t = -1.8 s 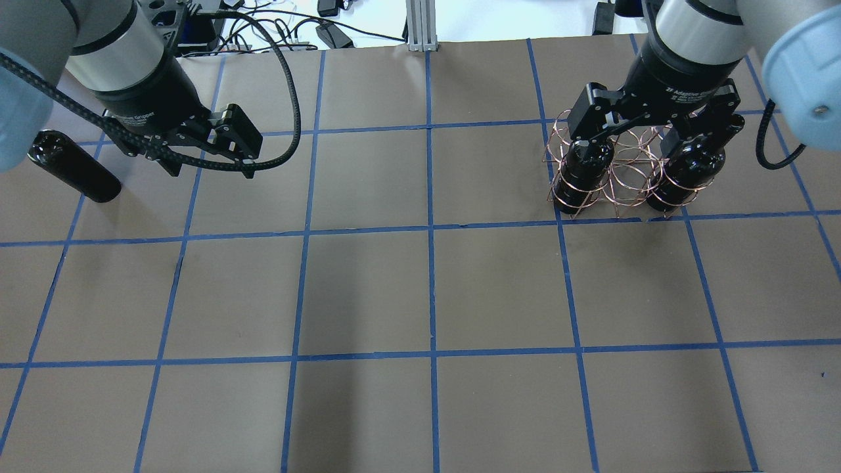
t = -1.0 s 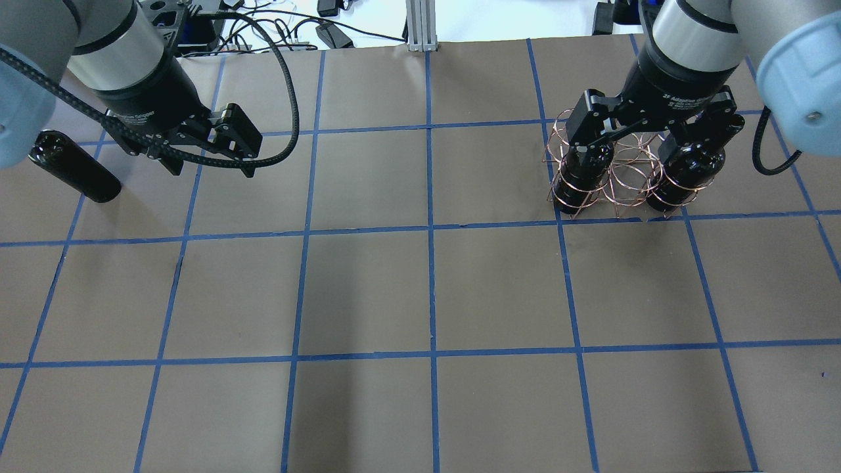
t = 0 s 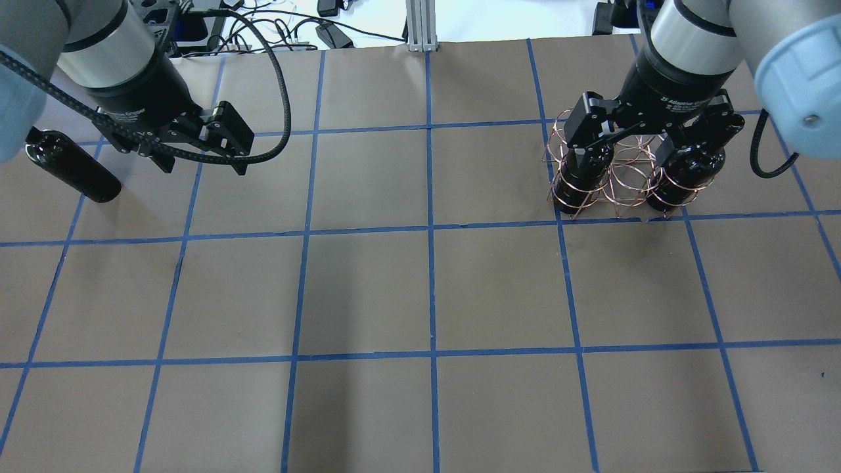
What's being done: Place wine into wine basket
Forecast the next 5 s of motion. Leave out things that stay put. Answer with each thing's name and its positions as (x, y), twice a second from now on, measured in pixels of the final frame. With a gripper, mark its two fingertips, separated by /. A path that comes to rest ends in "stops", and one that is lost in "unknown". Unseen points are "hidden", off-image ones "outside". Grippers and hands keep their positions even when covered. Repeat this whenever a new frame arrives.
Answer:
dark wine bottle: (68, 162) (68, 162) (68, 162) (68, 162) (68, 162) (68, 162) (68, 162) (68, 162) (67, 162) (76, 154) (135, 145)
robot's left gripper: (171, 168)/(238, 171) (82, 149)/(144, 154) outside/(53, 141) outside/(9, 127) outside/(17, 116) outside/(35, 117) outside/(40, 121) (5, 126)/(39, 125) (14, 129)/(31, 129) (22, 117)/(40, 118) (92, 102)/(110, 103)

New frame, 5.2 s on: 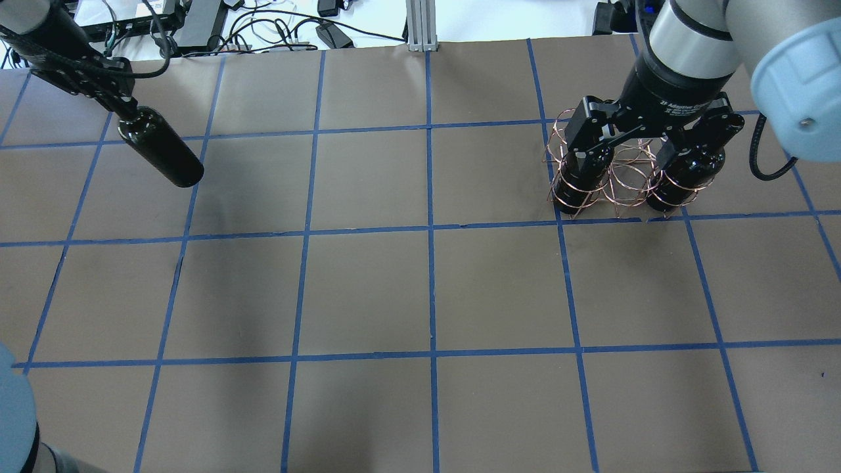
dark wine bottle: (159, 143) (228, 172) (281, 208) (304, 243) (307, 258) (307, 263) stops
robot's left gripper: (119, 107)/(138, 107) (191, 135)/(211, 135) (257, 180)/(277, 180) (275, 217)/(295, 216) (277, 230)/(297, 230) (278, 232)/(298, 232) (267, 225)/(305, 225) (186, 160)/(252, 157) (72, 130)/(142, 127) (34, 138)/(103, 133) (17, 140)/(87, 137)
robot's right gripper: (575, 179)/(646, 181) (575, 180)/(646, 181) (575, 179)/(646, 181) (575, 180)/(645, 182) (575, 181)/(645, 182) (575, 181)/(645, 182) (573, 185)/(643, 186) (568, 170)/(639, 173) (562, 165)/(630, 167) (518, 163)/(588, 169) (366, 176)/(437, 190)

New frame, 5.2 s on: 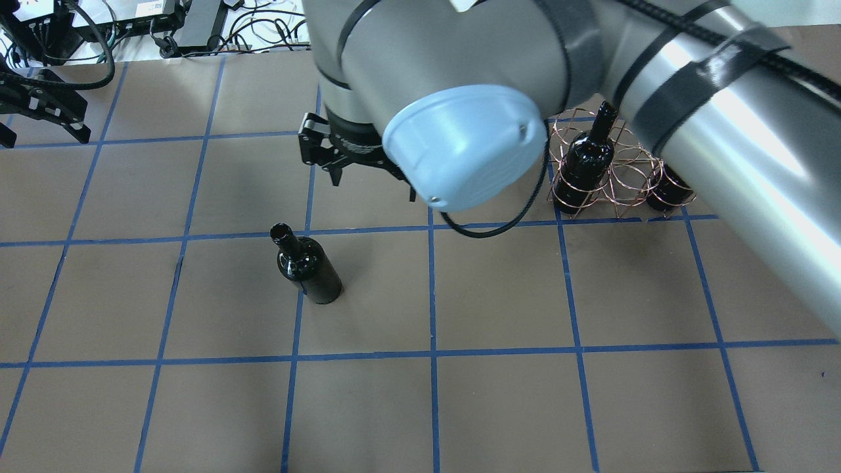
dark wine bottle: (306, 267) (306, 267) (306, 267) (306, 267) (306, 267) (306, 267) (306, 267) (306, 267) (311, 264) (366, 243) (474, 208)
robot's left gripper: (14, 142)/(83, 138) (16, 147)/(84, 144) (18, 147)/(86, 143) (15, 148)/(84, 144) (16, 150)/(85, 146) (16, 150)/(85, 146) (18, 154)/(87, 150) (18, 154)/(86, 150) (18, 155)/(87, 151) (20, 155)/(88, 151) (44, 153)/(111, 149)
robot's right gripper: (323, 187)/(392, 207) (241, 226)/(305, 254) (229, 253)/(291, 273) (241, 259)/(303, 268) (244, 251)/(301, 258) (253, 252)/(305, 256) (264, 244)/(301, 247) (268, 244)/(295, 247) (273, 245)/(295, 247) (341, 214)/(365, 216) (497, 160)/(523, 158)

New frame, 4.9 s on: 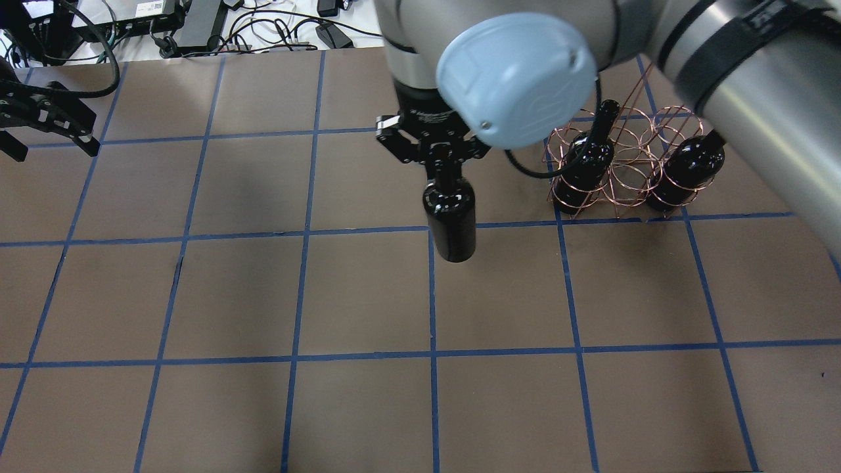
dark wine bottle: (449, 213) (559, 191) (665, 170) (686, 144) (673, 114) (661, 116) (659, 120) (662, 123) (662, 127) (658, 132) (652, 143)
robot's left gripper: (34, 154)/(101, 150) (102, 148)/(171, 142) (156, 155)/(227, 150) (162, 176)/(233, 172) (160, 178)/(231, 175) (160, 179)/(231, 176) (160, 179)/(231, 176) (162, 180)/(233, 177) (164, 182)/(234, 179) (159, 182)/(230, 179) (157, 183)/(228, 180)
robot's right gripper: (467, 168)/(492, 167) (591, 151)/(618, 145) (681, 128)/(710, 122) (691, 104)/(717, 100) (680, 88)/(704, 85) (666, 92)/(688, 87) (666, 94)/(687, 90) (673, 98)/(693, 93) (669, 103)/(689, 98) (665, 106)/(684, 101) (658, 117)/(677, 112)

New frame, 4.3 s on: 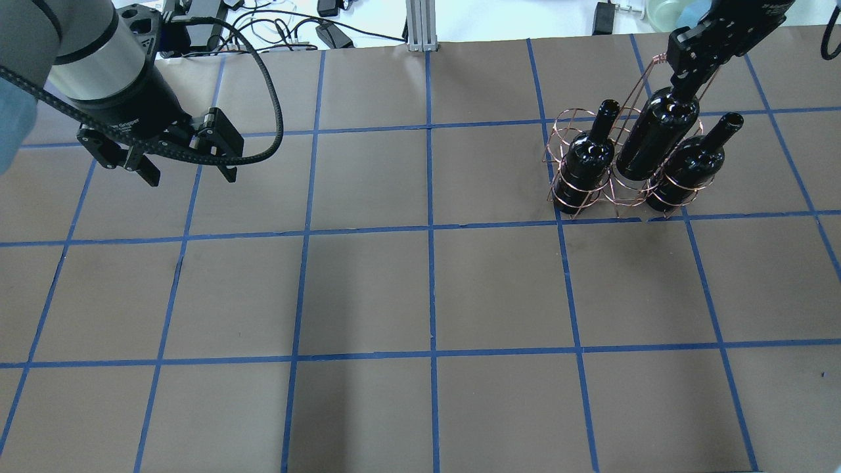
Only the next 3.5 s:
dark wine bottle: (660, 129) (654, 139) (648, 149) (642, 160) stops
robot's right gripper: (667, 103)/(686, 98) (661, 113)/(680, 108) (651, 124)/(669, 119) (644, 137)/(661, 132) (641, 141)/(659, 136) (643, 116)/(697, 102) (604, 128)/(673, 115) (545, 161)/(617, 151)

